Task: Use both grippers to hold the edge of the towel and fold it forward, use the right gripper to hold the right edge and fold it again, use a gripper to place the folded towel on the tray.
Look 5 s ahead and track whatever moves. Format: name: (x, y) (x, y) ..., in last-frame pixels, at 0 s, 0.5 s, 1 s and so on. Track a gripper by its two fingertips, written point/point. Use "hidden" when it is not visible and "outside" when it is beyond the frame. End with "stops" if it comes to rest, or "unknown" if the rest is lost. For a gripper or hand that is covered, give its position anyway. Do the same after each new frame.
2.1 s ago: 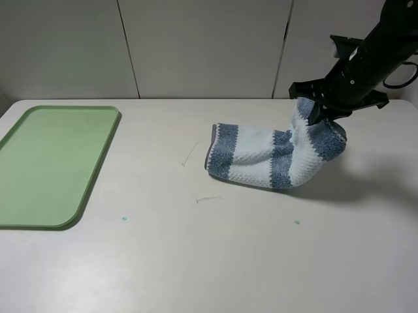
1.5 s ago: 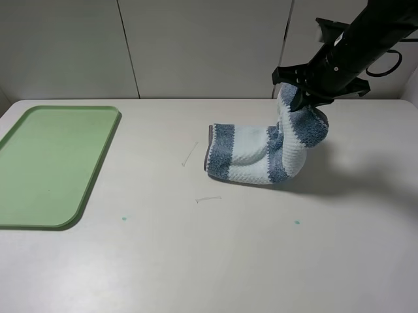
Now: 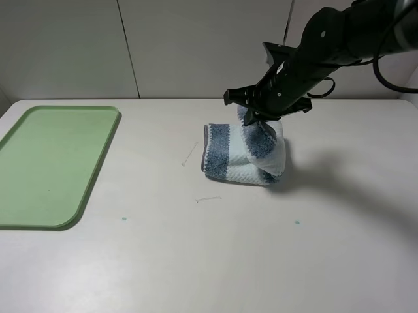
right gripper: (244, 125)/(250, 125) (229, 134)/(234, 133) (222, 134)/(243, 133) (216, 133)/(251, 131) (217, 126)/(254, 126) (227, 119)/(267, 114) (239, 112)/(283, 100) (258, 105)/(307, 87) (324, 107)/(374, 88) (397, 142)/(411, 129) outside

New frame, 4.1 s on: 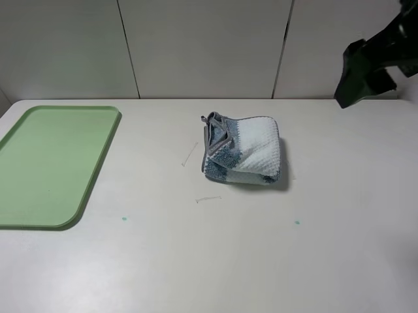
right gripper: (342, 108)/(392, 89) (414, 153)/(417, 141) outside outside outside outside outside outside outside outside outside

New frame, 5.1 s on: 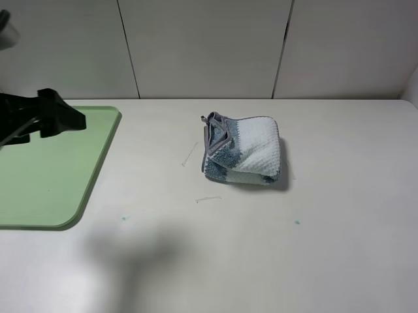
blue and white striped towel: (242, 151) (242, 151) (242, 151) (242, 151) (242, 151) (242, 151) (242, 151) (239, 150) (239, 149) (226, 144) (208, 139)
left gripper: (86, 123)/(30, 139) (148, 116)/(96, 134) (210, 110)/(163, 128) (220, 130)/(175, 149) (234, 145)/(191, 161) (240, 154)/(198, 168) (240, 155)/(199, 165) (225, 158)/(210, 162) (221, 157)/(213, 160) (208, 147)/(200, 150) (190, 136)/(183, 138)

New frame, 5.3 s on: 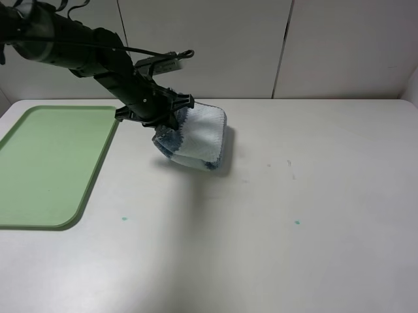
blue and white striped towel: (192, 135) (143, 137) (97, 139) (64, 140) (52, 141) (48, 146) (45, 152) stops
left gripper: (176, 128)/(168, 130) (129, 129)/(121, 132) (81, 134)/(73, 137) (45, 137)/(36, 140) (34, 138)/(25, 140) (43, 137)/(13, 141) (52, 137)/(1, 141) (50, 136)/(1, 141) (45, 134)/(0, 139) outside outside

